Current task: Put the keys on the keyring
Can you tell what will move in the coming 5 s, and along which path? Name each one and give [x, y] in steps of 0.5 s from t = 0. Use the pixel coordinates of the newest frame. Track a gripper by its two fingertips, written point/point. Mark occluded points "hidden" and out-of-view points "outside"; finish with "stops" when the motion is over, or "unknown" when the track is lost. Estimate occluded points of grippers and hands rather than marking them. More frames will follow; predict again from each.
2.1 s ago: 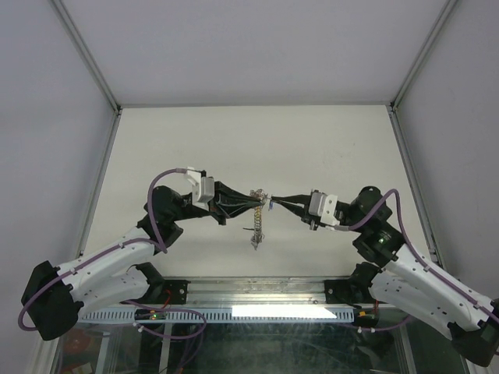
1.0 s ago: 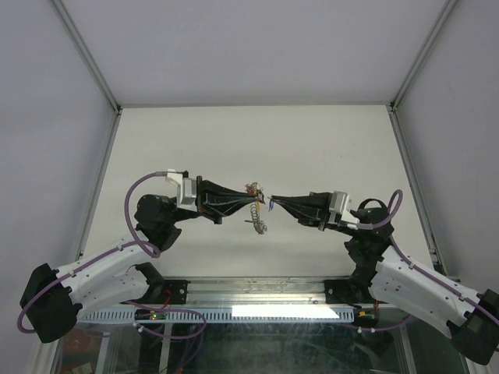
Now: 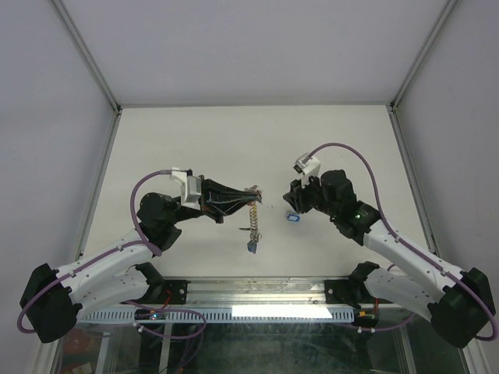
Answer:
large keyring with small rings: [253, 217] [254, 215] [255, 214] [256, 212] [257, 211] [258, 209] [259, 208] [260, 206] [261, 205] stops
robot's left gripper: [257, 194]/[257, 196] [257, 194]/[257, 195] [258, 196]/[258, 197] [260, 198]/[260, 199] [260, 197]/[260, 199] [260, 195]/[260, 201] [253, 195]/[254, 203] [259, 199]/[259, 206] [250, 194]/[251, 199] [246, 193]/[248, 200] [257, 202]/[257, 208]
robot's right gripper: [284, 196]/[289, 192] [274, 199]/[278, 189] [266, 201]/[267, 191] [261, 204]/[262, 195] [258, 204]/[258, 199] [258, 202]/[258, 202] [272, 205]/[272, 205] [272, 204]/[272, 204] [261, 203]/[261, 203] [257, 201]/[257, 201] [261, 196]/[261, 196]

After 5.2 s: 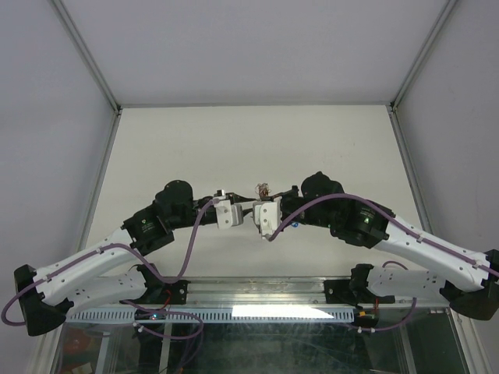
robot's left gripper: [256, 201]/[257, 207] [254, 196]/[256, 205] [256, 199]/[257, 205] [257, 202]/[257, 203] [255, 203]/[255, 204] [257, 207]/[257, 209] [259, 209]/[259, 211] [260, 211]/[260, 212] [260, 212]/[260, 213] [262, 213]/[262, 214] [261, 206]/[262, 214]
robot's right gripper: [261, 199]/[261, 199] [260, 200]/[260, 200] [258, 201]/[258, 201] [256, 202]/[256, 202] [266, 200]/[267, 195] [266, 206]/[266, 202] [261, 208]/[261, 203] [260, 211]/[260, 206] [259, 213]/[259, 209] [258, 214]/[258, 214] [261, 211]/[261, 211]

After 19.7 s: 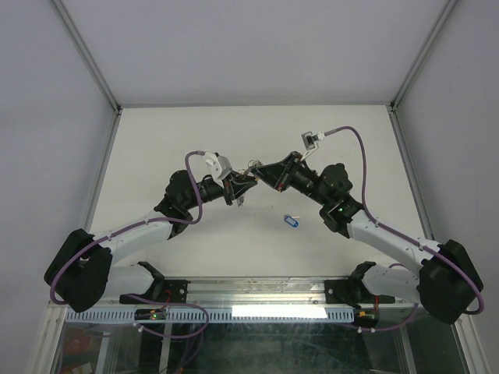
large keyring with small rings: [247, 180] [248, 182] [249, 183] [250, 184] [251, 185] [253, 185] [254, 186] [255, 189] [255, 192] [256, 195] [256, 198]
robot's left gripper: [256, 179]/[257, 181] [256, 179]/[257, 181] [256, 182]/[257, 184] [257, 185]/[258, 187] [258, 185]/[259, 187] [258, 185]/[259, 187] [256, 181]/[261, 189] [246, 175]/[253, 189] [246, 184]/[249, 193] [252, 188]/[254, 197] [257, 190]/[259, 199]
robot's right gripper: [252, 168]/[253, 168] [250, 171]/[251, 171] [253, 174]/[253, 174] [254, 175]/[254, 175] [254, 179]/[254, 179] [253, 178]/[253, 178] [254, 174]/[254, 174] [259, 169]/[259, 169] [265, 176]/[265, 176] [260, 188]/[260, 188] [260, 190]/[260, 190]

